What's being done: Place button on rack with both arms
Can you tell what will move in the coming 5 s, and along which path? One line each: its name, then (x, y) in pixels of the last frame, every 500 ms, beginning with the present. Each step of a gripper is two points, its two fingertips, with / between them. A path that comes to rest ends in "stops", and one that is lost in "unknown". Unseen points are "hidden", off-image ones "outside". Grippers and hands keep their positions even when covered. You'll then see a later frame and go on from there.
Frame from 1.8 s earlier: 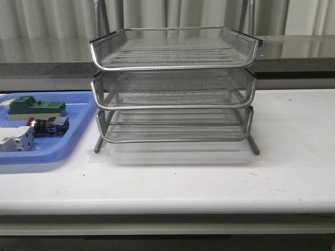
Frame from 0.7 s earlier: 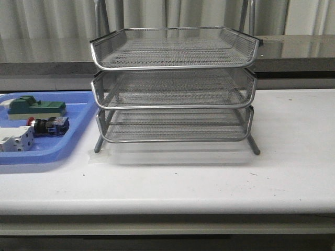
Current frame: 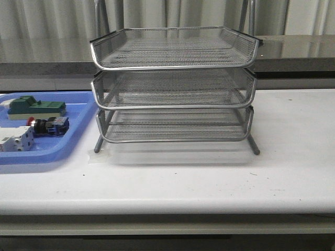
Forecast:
middle wire mesh tray: (174, 89) (174, 89) (174, 89) (174, 89) (174, 89) (173, 89) (172, 90) (169, 100) (171, 111) (172, 113) (173, 114)
robot's right gripper: outside outside (320, 57)/outside (270, 80)/(292, 98) (240, 91)/(258, 106) (233, 99)/(245, 109) (233, 103)/(241, 109) (239, 126)/(249, 133) (255, 151)/(266, 160) (245, 149)/(275, 170) (297, 104)/(330, 126)

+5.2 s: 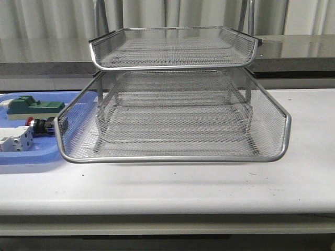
robot's left gripper: outside outside outside outside outside outside outside outside outside (9, 48)/(29, 61) (38, 92)/(49, 104)

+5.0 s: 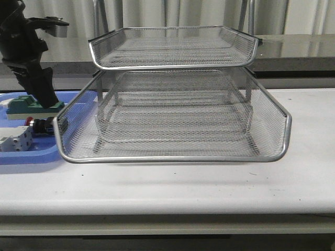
red-capped push button: (48, 127) (48, 127) (48, 127) (49, 101) (43, 68) (34, 30) (63, 28) (149, 82) (167, 109) (168, 114) (168, 114)
robot's left gripper: (38, 92)/(49, 104) (46, 115)/(53, 128) (50, 128)/(57, 141) (54, 114)/(58, 120) (42, 67)/(49, 72) (12, 22)/(21, 26) (86, 16)/(91, 19) (180, 78)/(189, 86) (179, 105)/(194, 120) (159, 77)/(180, 86) (9, 13)/(31, 15)

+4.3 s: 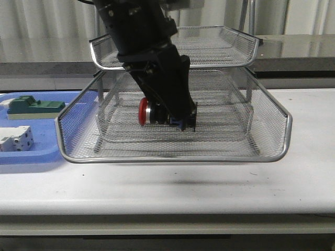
middle wire mesh tray: (173, 115) (173, 115) (173, 115) (173, 115) (173, 115) (173, 115) (173, 115) (173, 115) (173, 115) (173, 115) (173, 107)
red-capped push button: (167, 113) (168, 114) (168, 114) (168, 114) (168, 114) (168, 114) (168, 114) (168, 114) (168, 114) (168, 114) (169, 105)
robot's left gripper: (176, 100)/(194, 114) (82, 34)/(100, 38) outside outside outside outside outside stops
robot's right gripper: outside outside outside outside outside outside outside outside (269, 120)/(269, 120) (175, 192)/(175, 191) (157, 186)/(157, 186)

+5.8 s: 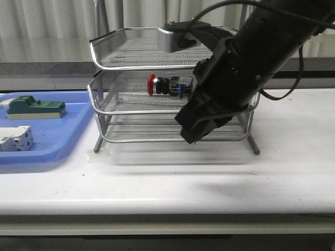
robot's right gripper: (185, 137)/(185, 137) (267, 79)/(267, 79) outside outside outside outside outside outside outside stops

